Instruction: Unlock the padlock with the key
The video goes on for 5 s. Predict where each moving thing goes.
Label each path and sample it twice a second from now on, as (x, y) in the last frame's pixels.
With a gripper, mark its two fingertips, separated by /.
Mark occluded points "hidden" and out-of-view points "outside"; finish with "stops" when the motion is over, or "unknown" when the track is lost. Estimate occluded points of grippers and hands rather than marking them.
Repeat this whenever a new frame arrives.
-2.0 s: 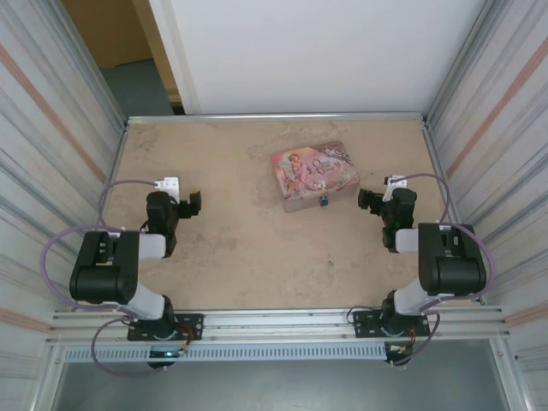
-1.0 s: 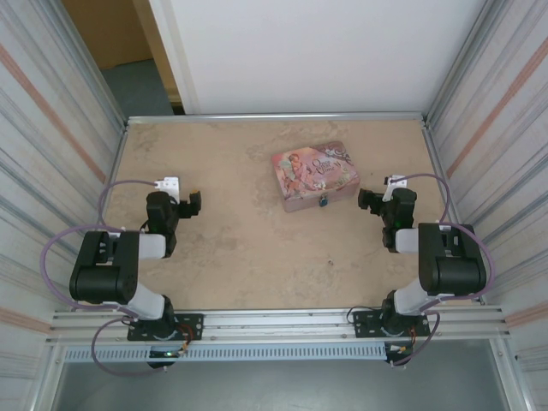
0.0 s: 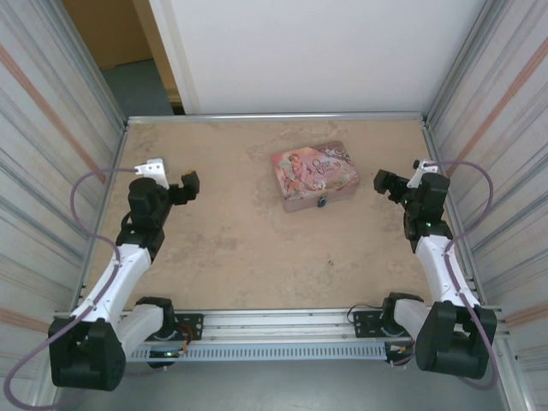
pink illustrated tin box: (315, 176) (315, 176) (315, 176) (315, 176) (308, 179) (301, 181) (286, 183) stops
small blue padlock: (322, 201) (323, 200) (322, 201) (324, 200) (311, 204) (298, 207) (279, 210) stops
robot's left gripper: (161, 177)/(192, 173) (220, 199)/(245, 195) (259, 191)/(281, 185) (275, 184)/(295, 177) (277, 184)/(297, 177) (264, 182)/(285, 175) (251, 177)/(273, 169) (245, 173)/(267, 166) (227, 185)/(250, 180) (228, 230)/(250, 226) (228, 234)/(250, 227)
robot's right gripper: (383, 173)/(411, 181) (365, 177)/(385, 188) (351, 166)/(370, 178) (339, 162)/(358, 173) (332, 169)/(351, 178) (317, 183)/(337, 191) (298, 196)/(318, 202) (307, 191)/(331, 196) (328, 212)/(354, 215) (329, 254)/(350, 255) (324, 261)/(338, 260)

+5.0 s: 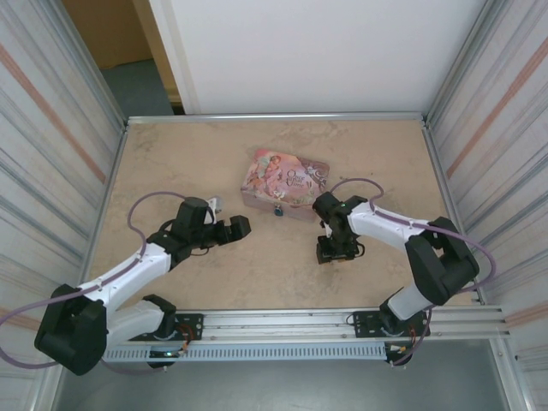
small metal key: (330, 263) (330, 263) (330, 263) hidden (304, 212) (287, 207) (285, 206) (284, 204) (281, 202) hidden hidden
robot's left gripper: (228, 234)/(250, 227) (228, 233)/(250, 226) (228, 233)/(250, 226) (228, 231)/(250, 224) (242, 211)/(255, 211) (275, 197)/(283, 202) (286, 199)/(290, 201) (285, 199)/(285, 199) (280, 197)/(280, 197) stops
robot's right gripper: (324, 261)/(338, 260) (327, 262)/(335, 260) (329, 262)/(331, 261) (326, 256)/(326, 256) (311, 218)/(311, 218) (291, 206)/(291, 206) (287, 208)/(287, 208) (287, 204)/(291, 203) (283, 202)/(286, 198) (279, 204)/(282, 202) (278, 205)/(280, 203)

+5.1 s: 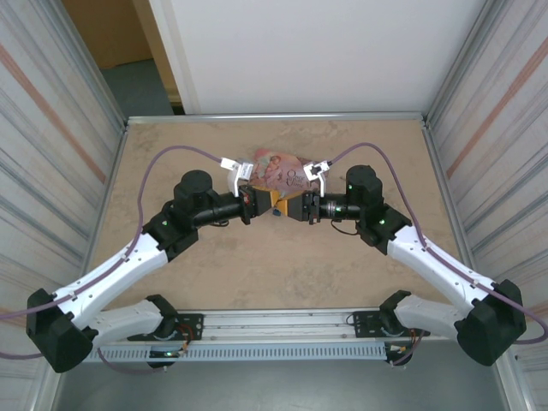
small blue padlock: (277, 210) (277, 210) (277, 210) (277, 210) (277, 210) (276, 209) (271, 206) (265, 203) hidden hidden hidden
small metal key: hidden (277, 205) (285, 202) (292, 198) (293, 196) (290, 192) (284, 189) (279, 188) stops
robot's left gripper: (279, 196)/(279, 196) (279, 195)/(279, 195) (259, 186)/(271, 195) (236, 211)/(258, 216) (239, 218)/(257, 214) (254, 207)/(270, 202) (252, 194)/(267, 188) (255, 200)/(268, 201) (260, 205)/(272, 208) (262, 203)/(272, 205) (265, 204)/(274, 205)
robot's right gripper: (278, 205)/(280, 203) (279, 204)/(279, 204) (286, 204)/(286, 204) (300, 195)/(300, 195) (296, 193)/(296, 193) (293, 191)/(293, 191) (283, 188)/(283, 188) stops

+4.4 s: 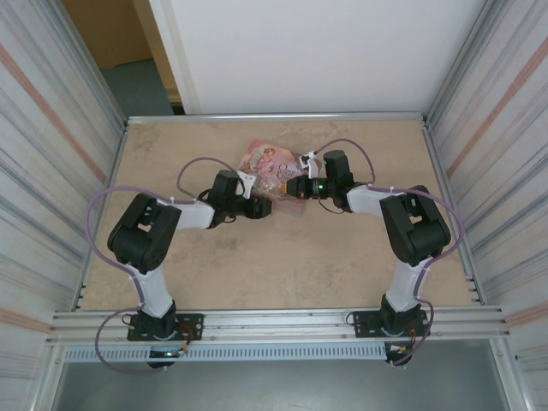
small metal key: (279, 188) (279, 188) (279, 188) (279, 188) (289, 192) (289, 213) (289, 234) (283, 229) (282, 223) (280, 218) (279, 217)
robot's left gripper: (262, 204)/(272, 207) (265, 204)/(274, 205) (267, 204)/(274, 204) (269, 202)/(274, 202) (270, 204)/(275, 204) (271, 212)/(275, 211) stops
robot's right gripper: (282, 188)/(282, 188) (282, 188)/(282, 188) (282, 187)/(282, 187) (282, 186)/(282, 186) (291, 189)/(291, 189) (297, 232)/(297, 232) (290, 236)/(290, 236) (284, 232)/(284, 232) (283, 226)/(283, 226) (282, 221)/(282, 221) (282, 221)/(282, 221)

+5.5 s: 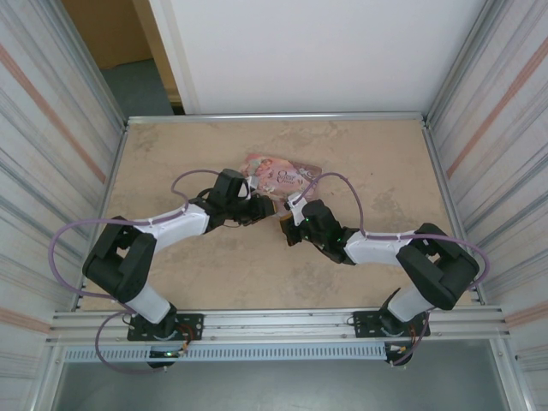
robot's right gripper: (282, 219)/(282, 219) (283, 221)/(283, 221) (283, 221)/(283, 221) (281, 219)/(281, 219) (280, 219)/(280, 219) (281, 215)/(281, 215) (279, 213)/(279, 213) (277, 211)/(277, 211) (275, 207)/(275, 207) (277, 207)/(277, 207) (282, 220)/(282, 220)

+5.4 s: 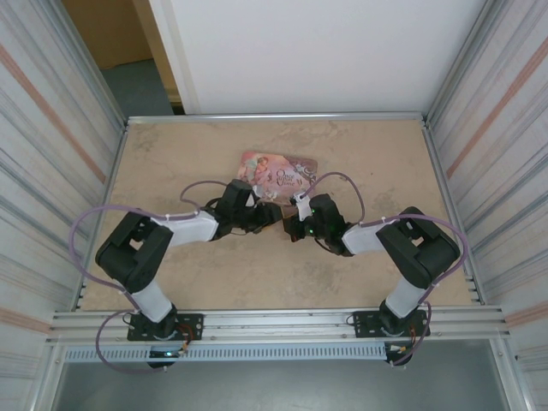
pink illustrated tin box: (276, 185) (276, 185) (274, 186) (274, 187) (274, 187) (275, 187) (275, 187) (274, 188) (272, 192) (272, 196) (273, 197)
small blue padlock: hidden (275, 215) (273, 217) (272, 218) (271, 218) (272, 219) (272, 219) (270, 218) (266, 217) stops
small metal key: (283, 218) (281, 220) (278, 222) (277, 223) (275, 224) (275, 224) (276, 223) (273, 224) (268, 224) stops
robot's left gripper: (275, 223)/(284, 218) (253, 221)/(264, 213) (239, 234)/(248, 224) (245, 228)/(252, 218) (256, 232)/(262, 223) (267, 228)/(271, 220) (271, 220)/(273, 215) (272, 217)/(272, 216) (263, 212)/(264, 210) (259, 215)/(260, 213) (266, 217)/(267, 216)
robot's right gripper: (282, 220)/(282, 220) (281, 221)/(281, 221) (279, 224)/(279, 224) (278, 226)/(278, 226) (276, 227)/(276, 227) (276, 227)/(276, 227) (276, 226)/(276, 226) (275, 225)/(278, 226) (283, 220)/(291, 219) (284, 232)/(297, 213) (287, 238)/(295, 220)

